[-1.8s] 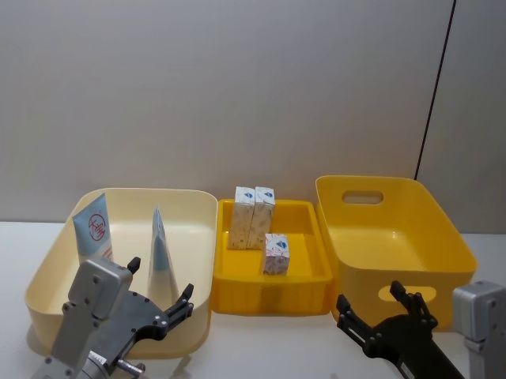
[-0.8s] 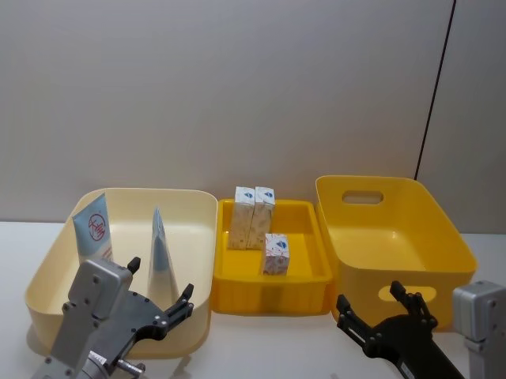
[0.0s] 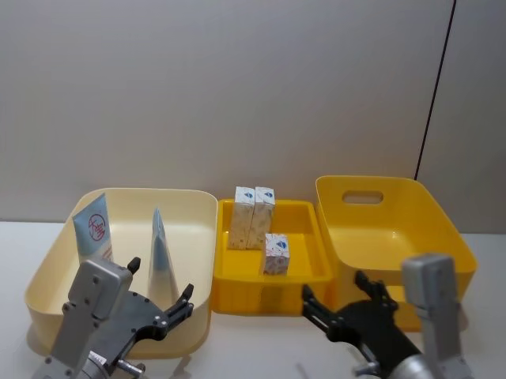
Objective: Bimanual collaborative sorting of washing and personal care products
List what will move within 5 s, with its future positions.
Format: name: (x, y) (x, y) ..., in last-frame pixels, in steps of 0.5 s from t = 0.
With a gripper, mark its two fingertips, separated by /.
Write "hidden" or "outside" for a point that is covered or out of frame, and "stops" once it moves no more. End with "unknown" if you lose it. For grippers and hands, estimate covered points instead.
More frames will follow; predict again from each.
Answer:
pink patterned tissue pack: (275, 264) (275, 264) (275, 264) (275, 264) (275, 264) (275, 264) (274, 264) (271, 264) (269, 265) (268, 248) (283, 208)
robot's right gripper: (307, 289)/(358, 273) (270, 282)/(320, 268) (262, 257)/(312, 248) (253, 246)/(303, 240) (255, 249)/(305, 244) (249, 252)/(298, 248) (245, 255)/(293, 251) (253, 255)/(283, 253) (257, 255)/(278, 253) (256, 241)/(277, 240) (263, 197)/(285, 195)

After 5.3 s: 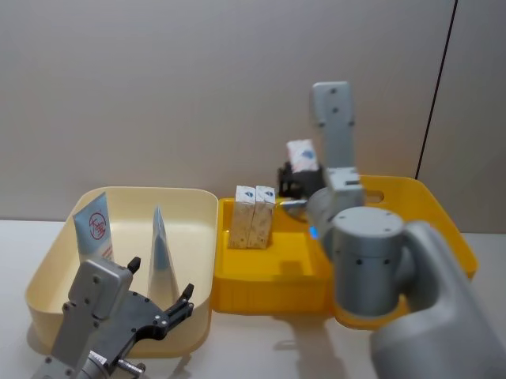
pink patterned tissue pack: (304, 177) (361, 170) (360, 225) (355, 249) stops
robot's left gripper: (138, 258)/(189, 285) (138, 258)/(189, 285) (138, 258)/(189, 285) (138, 258)/(189, 285) (137, 255)/(188, 282) (135, 249)/(185, 274) (131, 243)/(180, 267) (133, 234)/(180, 257) (137, 228)/(181, 251) (147, 231)/(173, 244) (153, 235)/(165, 241)
robot's right gripper: (291, 165)/(314, 162) (356, 154)/(379, 151) (354, 169)/(381, 164) (343, 176)/(391, 167) stops

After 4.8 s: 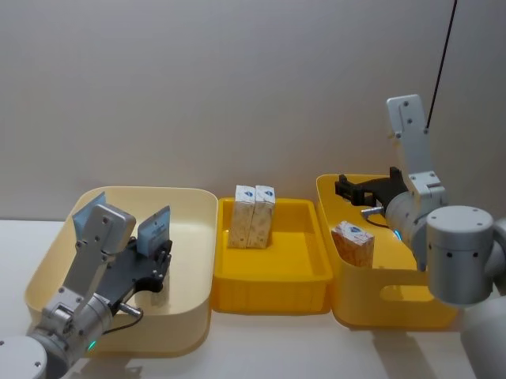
blue and white cleanser tube: (154, 264) (154, 264) (154, 264) (154, 262) (155, 254) (158, 238) (168, 216) (181, 193) (189, 184) (193, 178) (190, 176)
robot's left gripper: (152, 234)/(166, 241) (154, 235)/(165, 241) (153, 235)/(165, 241) (153, 235)/(165, 241) (154, 233)/(165, 239) (160, 208)/(172, 214) (167, 183)/(179, 188) (177, 160)/(189, 165) (188, 151)/(200, 157) (190, 146)/(202, 152) (186, 143)/(198, 148)
robot's right gripper: (343, 179)/(392, 169) (343, 179)/(392, 169) (343, 179)/(392, 169) (343, 179)/(392, 169) (343, 179)/(392, 169) (343, 179)/(392, 169) (340, 178)/(389, 168) (319, 180)/(366, 165) (292, 190)/(336, 168) (267, 194)/(308, 168) (239, 223)/(273, 189)

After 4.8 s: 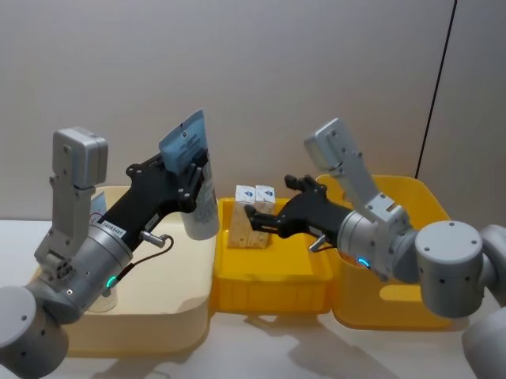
robot's right gripper: (250, 208)/(287, 177) (227, 248)/(256, 210) (217, 260)/(241, 219) (207, 255)/(232, 215) (202, 256)/(227, 216) (202, 244)/(229, 204) (197, 241)/(224, 202) (189, 234)/(217, 197) (176, 229)/(205, 193) (167, 228)/(196, 193) (168, 221)/(188, 198)

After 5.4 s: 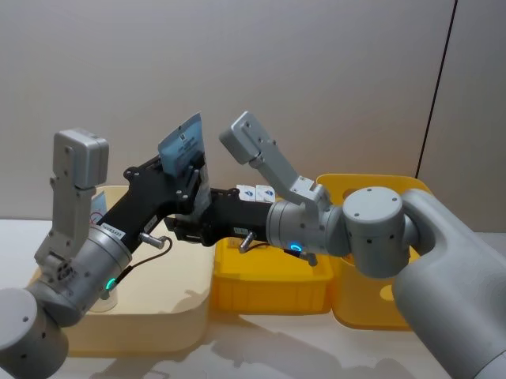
blue and white cleanser tube: (187, 177) (188, 177) (188, 176) (199, 173) (251, 158) (303, 143) (351, 132) (379, 142) (387, 169) (383, 214) (380, 251)
robot's left gripper: (185, 147)/(197, 152) (185, 147)/(198, 152) (179, 143)/(207, 154) (167, 139)/(218, 159) stops
robot's right gripper: (168, 221)/(187, 198) (167, 221)/(187, 198) (167, 221)/(187, 198) (174, 214)/(194, 192) (216, 185)/(239, 166) (273, 165)/(298, 150) (329, 163)/(356, 151) (363, 178)/(389, 166) (376, 201)/(404, 188) (382, 214)/(417, 197) (389, 217)/(424, 201)

